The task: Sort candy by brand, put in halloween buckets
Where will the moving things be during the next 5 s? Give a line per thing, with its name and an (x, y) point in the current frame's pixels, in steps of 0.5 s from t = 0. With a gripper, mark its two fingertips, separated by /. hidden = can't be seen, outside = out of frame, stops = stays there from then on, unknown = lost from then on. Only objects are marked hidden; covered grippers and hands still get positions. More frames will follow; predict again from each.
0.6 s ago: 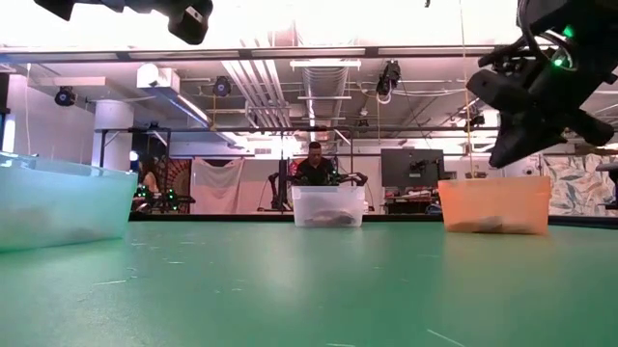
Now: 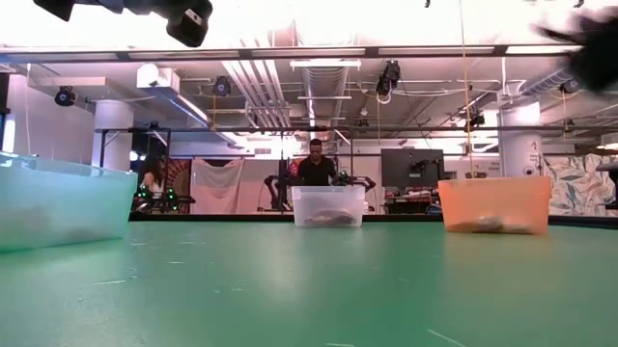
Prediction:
orange and white candy packet: hidden hidden hidden hidden hidden (515, 142) (392, 86) (293, 40) (276, 41) (168, 73) (45, 147)
robot's left gripper: outside outside outside outside outside outside outside (284, 32)/(271, 13) (278, 21)/(278, 21) (141, 35)/(141, 35) (45, 142)/(42, 141)
robot's right gripper: outside outside outside outside outside (482, 121)/(483, 122) (310, 36)/(310, 37) (296, 37)/(297, 38) (297, 37)/(298, 43) (296, 11)/(301, 42) (296, 25)/(300, 53)

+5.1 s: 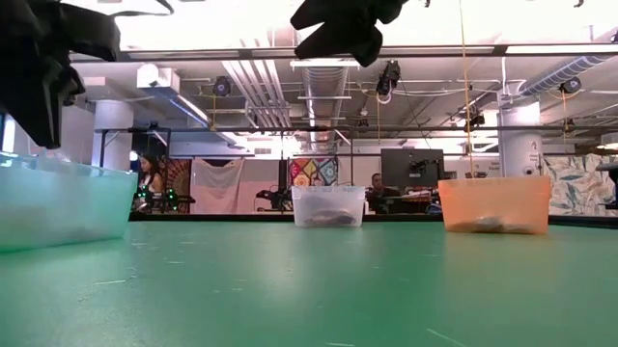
robot's left gripper: (51, 147)/(45, 145) (53, 126)/(40, 117) outside (190, 30)/(185, 22) (167, 54)/(163, 47) (161, 90)/(157, 84) (163, 91)/(159, 86) stops
robot's right gripper: (296, 26)/(300, 52) (280, 18)/(292, 47) (286, 1)/(281, 26) outside/(377, 10) (473, 8)/(455, 27) (531, 12)/(503, 26) (537, 19)/(505, 33) stops

